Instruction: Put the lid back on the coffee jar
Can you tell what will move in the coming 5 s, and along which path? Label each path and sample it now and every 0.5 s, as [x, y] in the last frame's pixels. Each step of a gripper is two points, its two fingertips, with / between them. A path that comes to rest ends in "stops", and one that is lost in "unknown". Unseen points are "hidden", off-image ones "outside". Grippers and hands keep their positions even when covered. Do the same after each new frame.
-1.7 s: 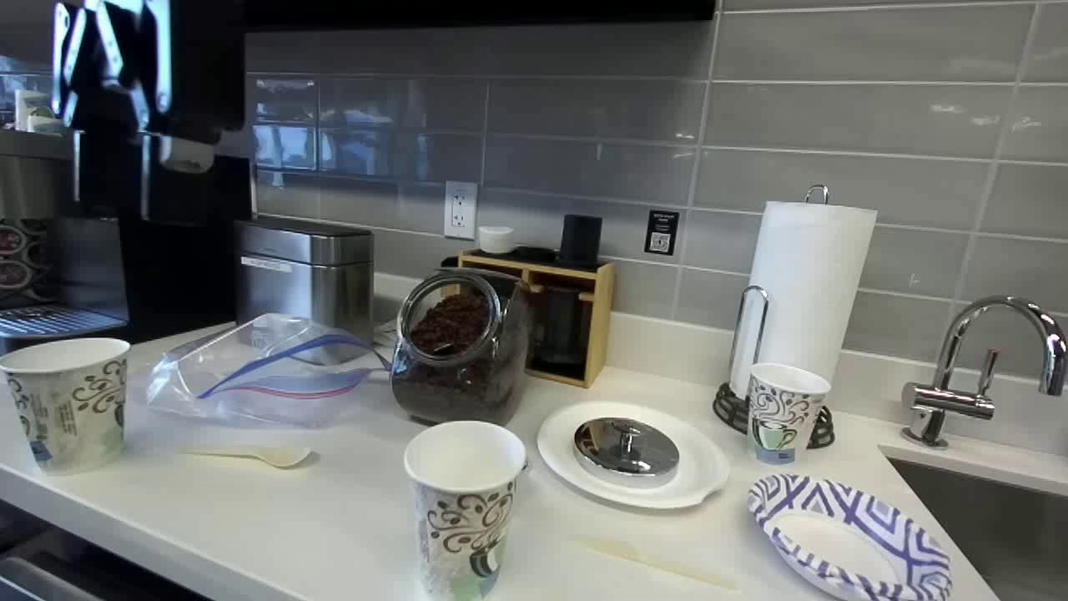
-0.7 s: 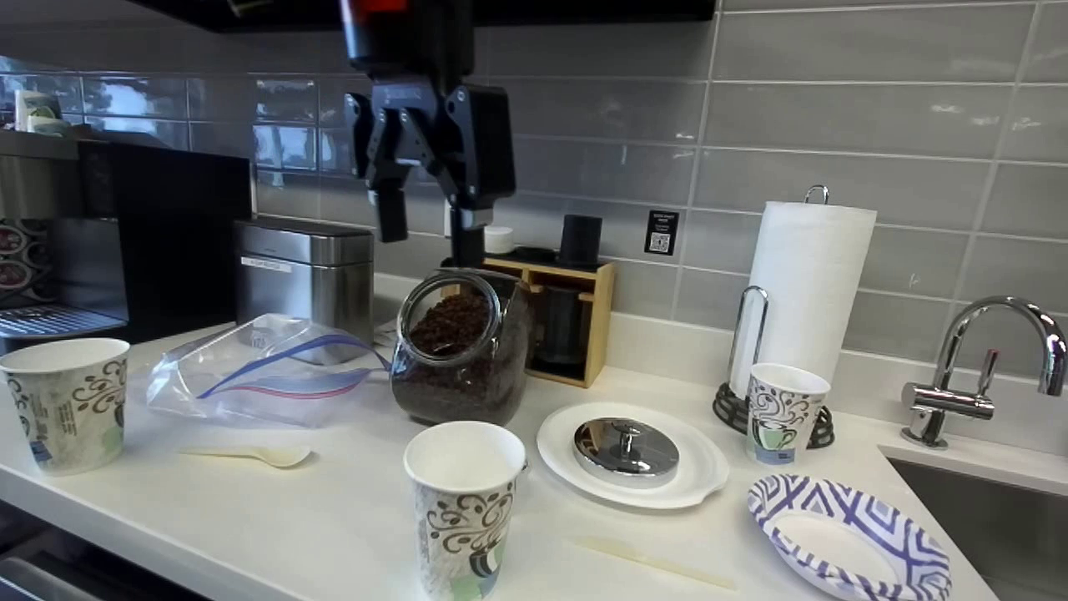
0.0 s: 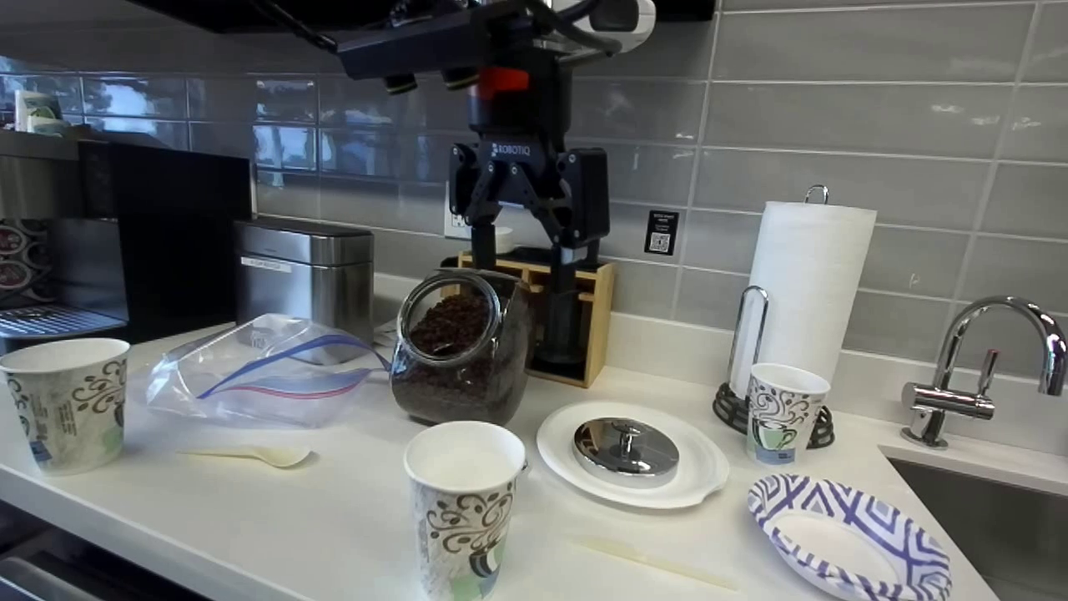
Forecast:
gripper: [562, 292]/[488, 270] [597, 311]/[524, 285] [671, 346]/[593, 324] [672, 359]/[597, 340] [667, 386]/[594, 367] [668, 413]/[596, 392] [665, 424]/[596, 402] [660, 431]/[598, 411] [649, 444]/[600, 427] [657, 444]/[598, 424] [644, 443]/[611, 431]

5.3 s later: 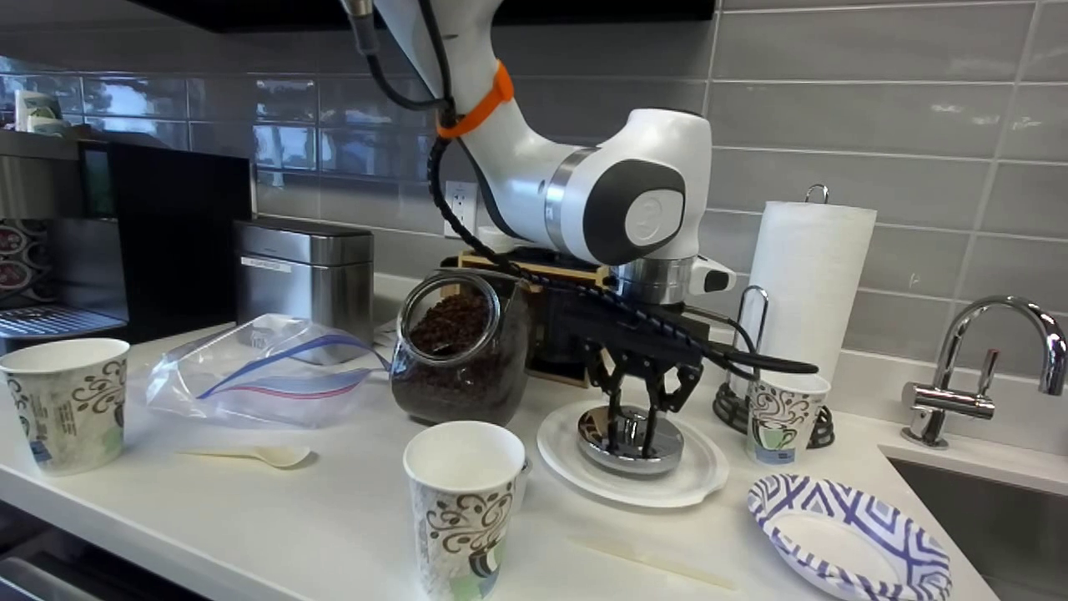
round chrome lid: [629, 437] [620, 376] [588, 332] [537, 299] [484, 289] [464, 290] [458, 280] [438, 283] [438, 294] stops
gripper: [648, 430]/[615, 419] [652, 363]/[616, 353] [614, 320]/[575, 309] [561, 287]/[523, 278] [502, 275]/[467, 267] [484, 278]/[451, 270] [477, 264]/[444, 259] [451, 270]/[418, 262] [456, 277]/[422, 271] [456, 278]/[422, 274] [447, 274]/[414, 271]

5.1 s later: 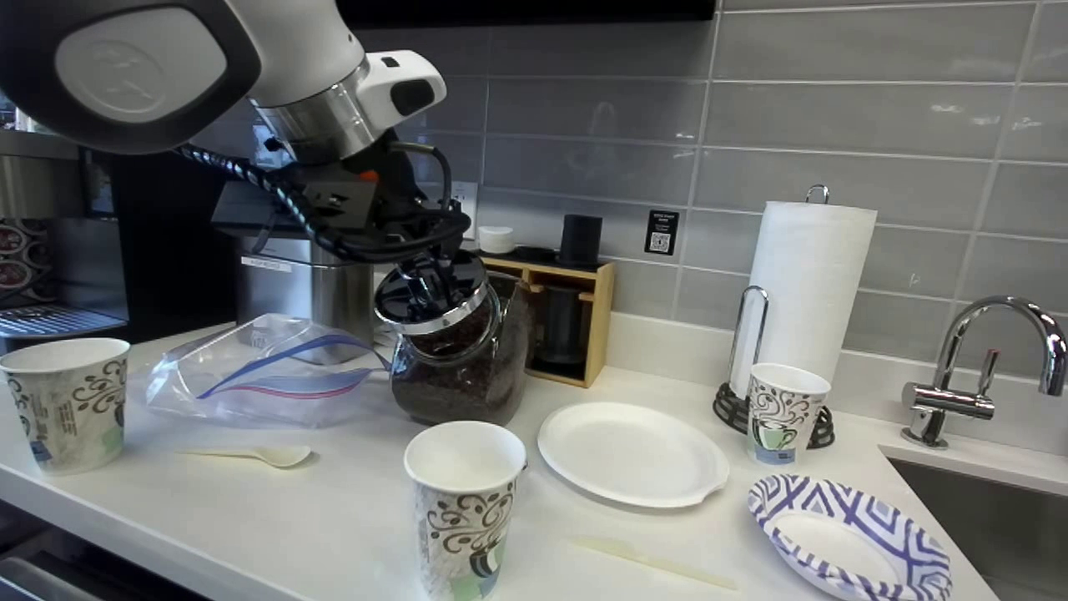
round chrome lid: [432, 292] [442, 306] [441, 307] [442, 310] [442, 312] [442, 317] [445, 317] stops
gripper: [444, 274]/[411, 272] [454, 287]/[421, 285] [454, 287]/[421, 286] [454, 289]/[422, 287] [456, 289]/[423, 287] [453, 297]/[421, 295] [457, 300]/[425, 297] [458, 304]/[427, 299] stops

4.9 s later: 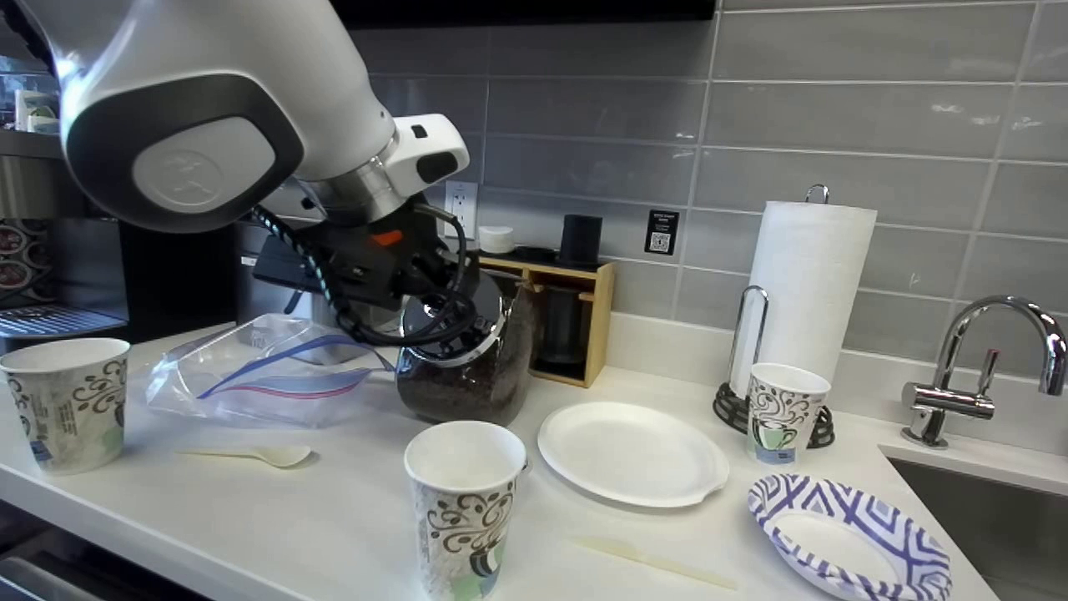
gripper: [461, 311]/[431, 304] [472, 320]/[431, 310] [488, 332]/[426, 316] [488, 332]/[425, 318] [488, 326]/[425, 314] [491, 322]/[426, 310] [489, 324]/[424, 311] [486, 317]/[420, 304] [486, 317]/[419, 304] [482, 299]/[412, 288] [459, 260]/[388, 248]

